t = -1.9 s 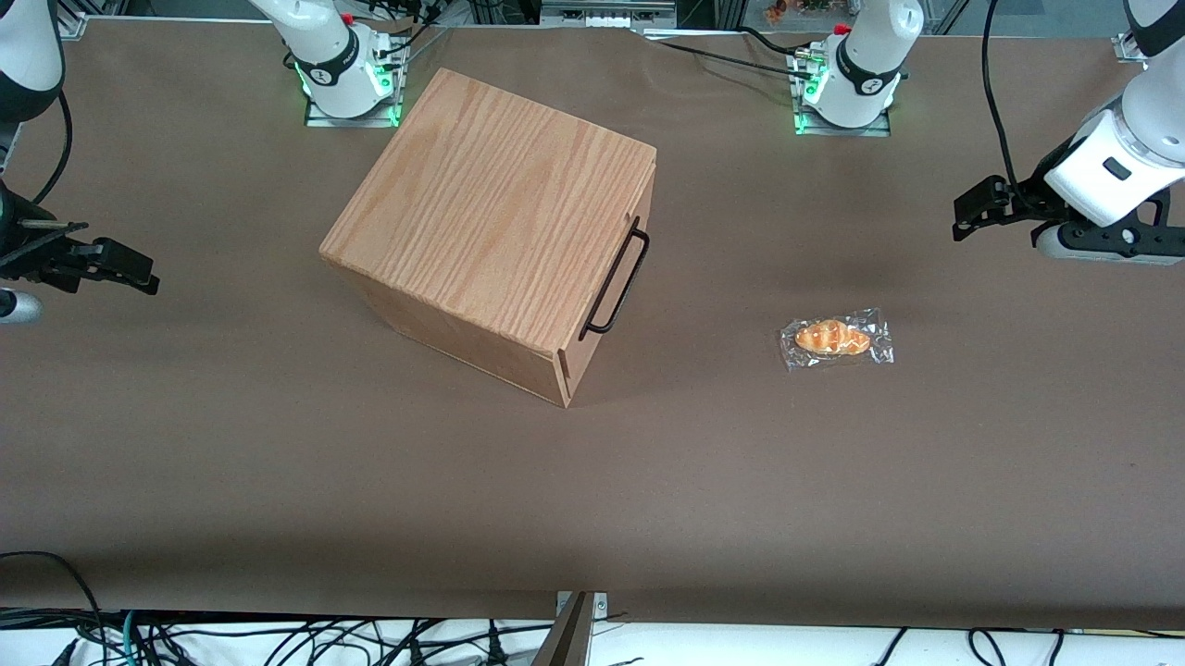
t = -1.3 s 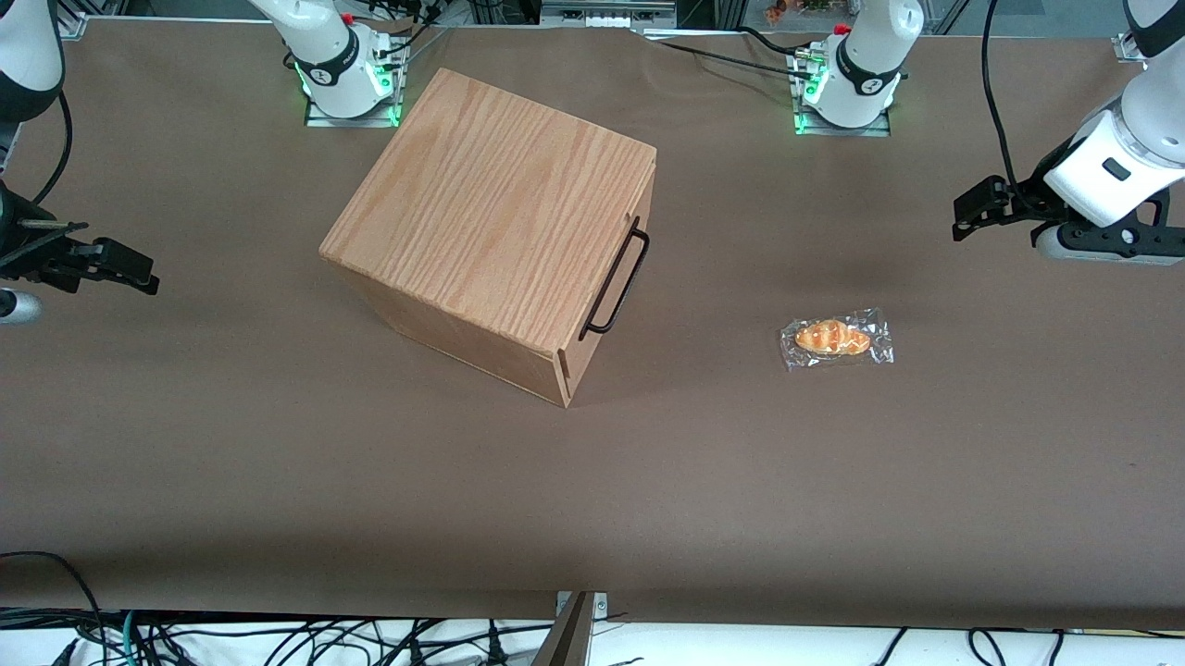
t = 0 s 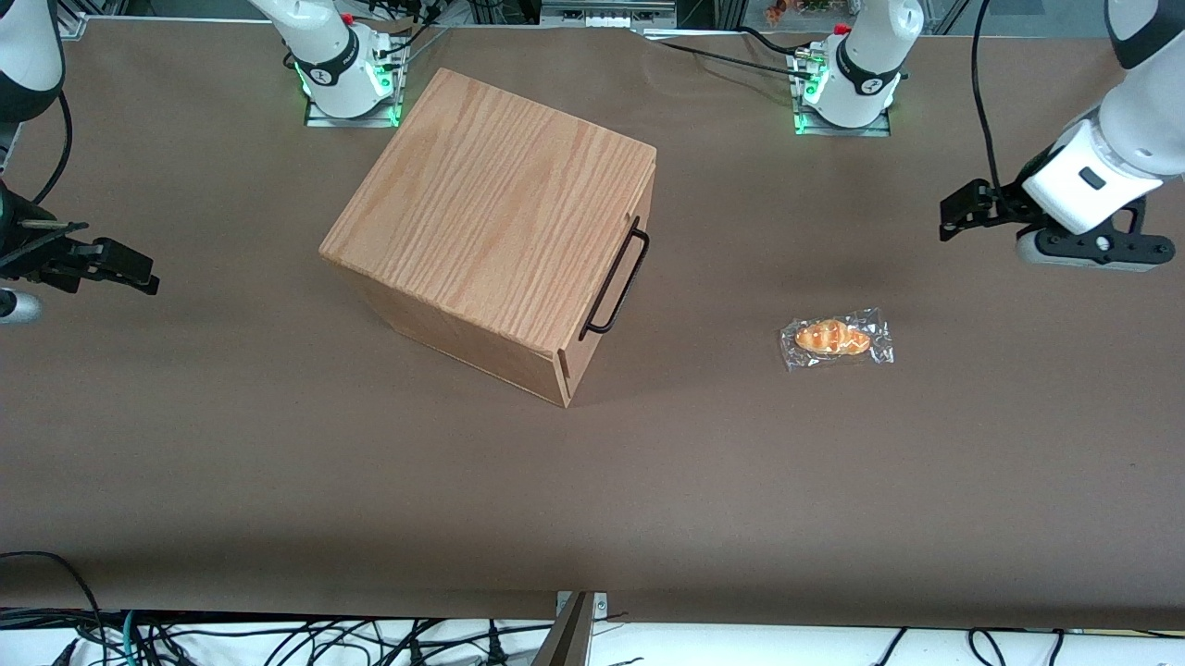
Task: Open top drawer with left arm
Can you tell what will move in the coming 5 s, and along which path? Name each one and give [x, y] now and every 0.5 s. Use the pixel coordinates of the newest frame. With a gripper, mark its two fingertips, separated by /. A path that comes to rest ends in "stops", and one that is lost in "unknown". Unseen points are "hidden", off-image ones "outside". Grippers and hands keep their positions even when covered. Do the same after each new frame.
wooden top drawer with black handle: [513, 229] [513, 229] [513, 229] [513, 229] [513, 229] [513, 229] [514, 230] [524, 234] [551, 245] [591, 260] [601, 264]
gripper: [945, 234]/[1016, 240] [831, 244]/[895, 263] [696, 291]/[754, 319] [626, 293]/[679, 325] [623, 291]/[672, 325] [620, 287]/[668, 322] [620, 288]/[667, 323] [629, 290]/[676, 325] [660, 302]/[708, 335] [700, 321]/[751, 350] [709, 325]/[760, 353]

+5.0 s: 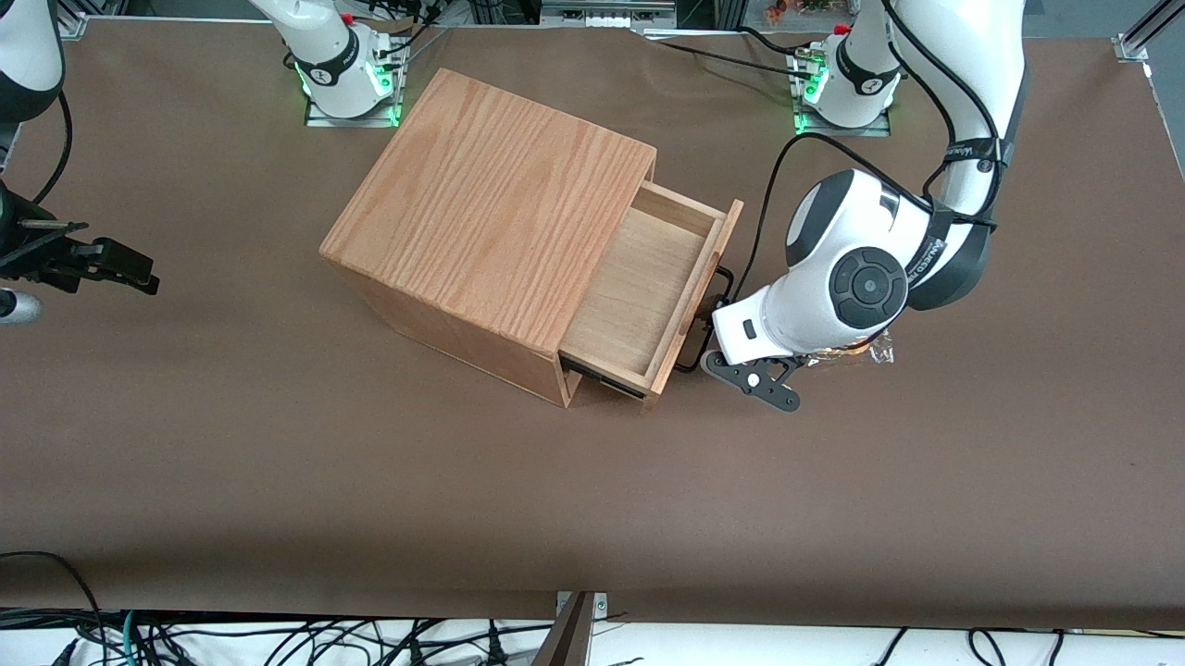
gripper: [709, 325]/[760, 353] [710, 326]/[760, 354] [710, 325]/[760, 354] [710, 325]/[760, 354] [710, 325]/[760, 355] [711, 322]/[760, 352] [719, 308]/[768, 340] [762, 285]/[817, 318] [899, 271]/[970, 297] [954, 271]/[1027, 287] [958, 244]/[1032, 246]

